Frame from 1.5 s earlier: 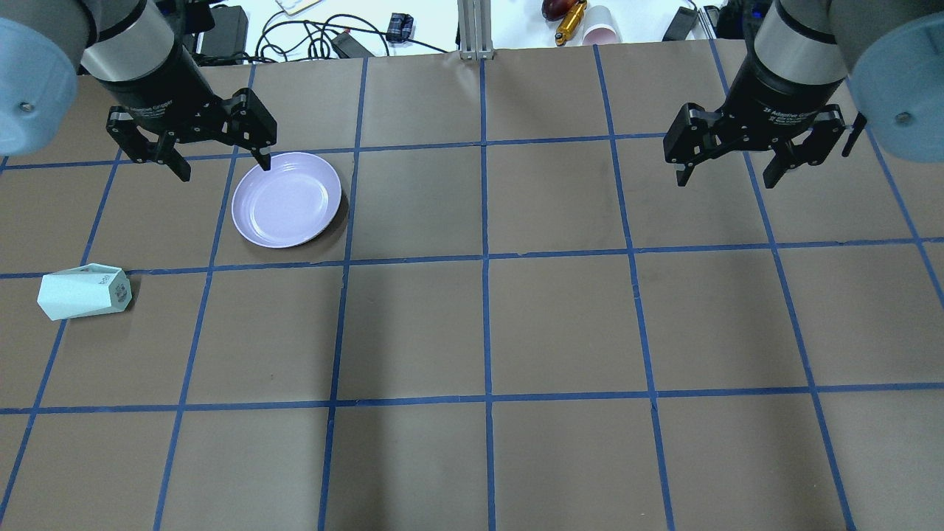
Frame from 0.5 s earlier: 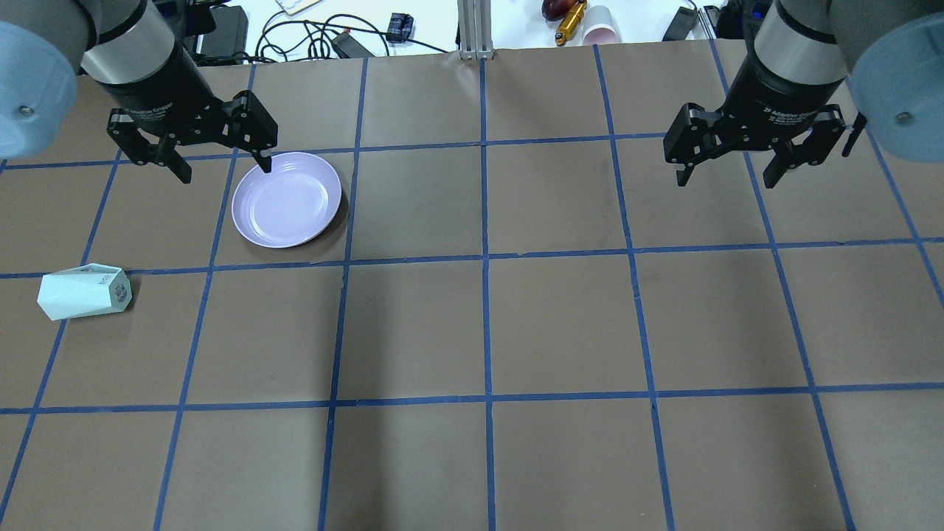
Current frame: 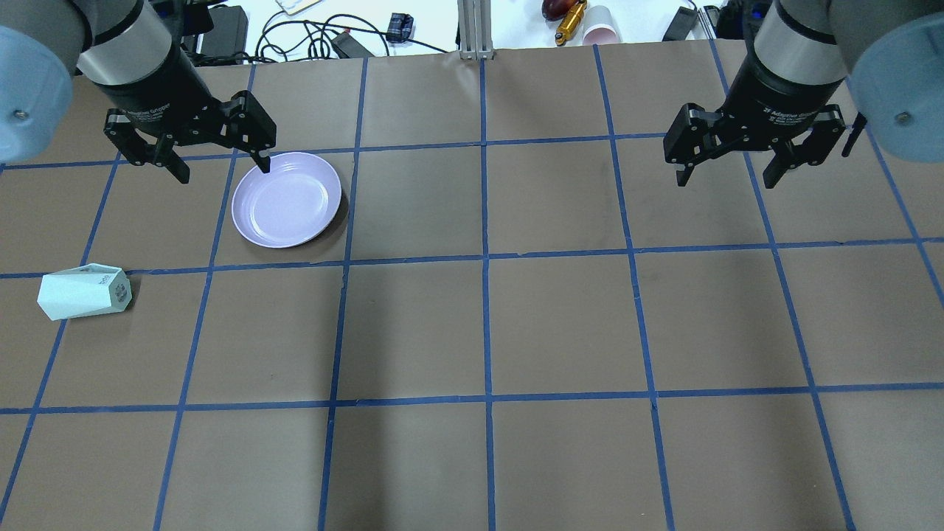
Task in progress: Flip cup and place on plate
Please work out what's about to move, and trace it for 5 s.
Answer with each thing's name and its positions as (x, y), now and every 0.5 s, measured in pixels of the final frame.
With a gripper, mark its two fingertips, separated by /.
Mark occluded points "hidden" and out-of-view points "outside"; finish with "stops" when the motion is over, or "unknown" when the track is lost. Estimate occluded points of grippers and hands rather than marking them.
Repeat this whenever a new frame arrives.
robot's left gripper: (192, 177)/(266, 167) (189, 178)/(263, 168) (176, 178)/(250, 166) (112, 180)/(185, 165) (5, 203)/(77, 188) outside/(18, 222) outside/(3, 250) outside/(31, 262) (24, 272)/(52, 268) (45, 284)/(69, 280) (62, 286)/(83, 280)

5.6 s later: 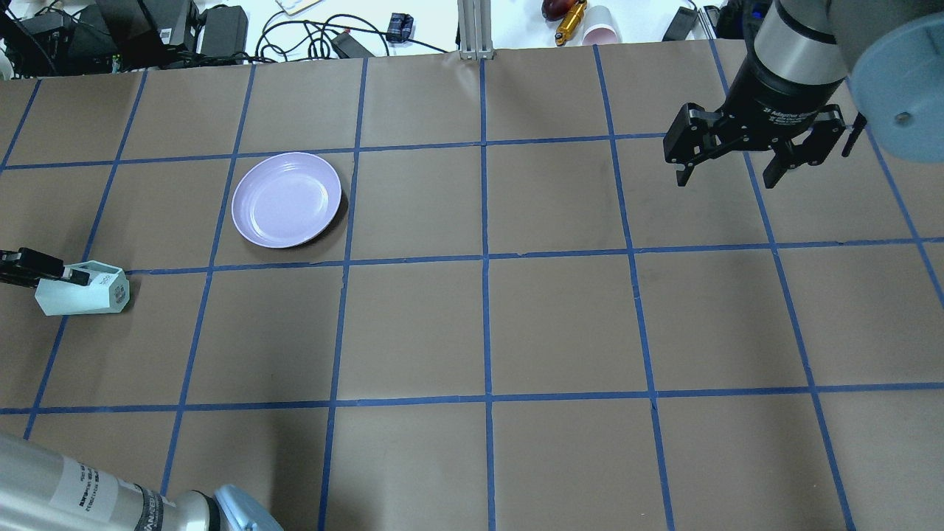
mint green hexagonal cup: (83, 289) (75, 281) (66, 256) (72, 205) (111, 169) (188, 151) (238, 154) (256, 173) (266, 184) stops
robot's left gripper: (77, 285)/(88, 281) (75, 275)/(80, 273) (69, 257)/(72, 256) (63, 211)/(68, 211) (133, 146)/(139, 146) (215, 132)/(221, 133) (259, 149)/(264, 151) (274, 170)/(279, 171) (281, 178)/(286, 179) (277, 183)/(292, 187) (250, 165)/(298, 175)

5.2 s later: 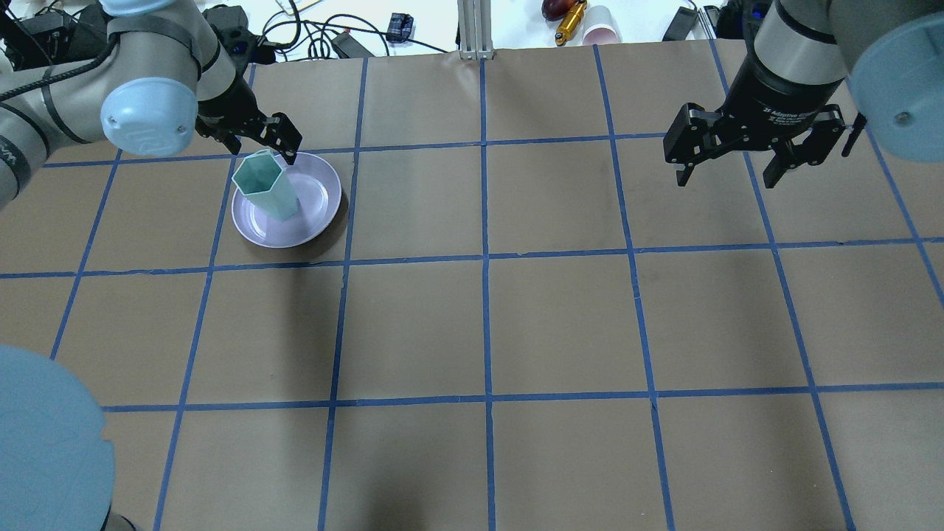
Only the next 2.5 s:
robot's left gripper: (240, 151)/(291, 160) (210, 126)/(269, 129) (200, 128)/(265, 123) (216, 133)/(285, 128) (211, 141)/(281, 137) (209, 142)/(280, 138)

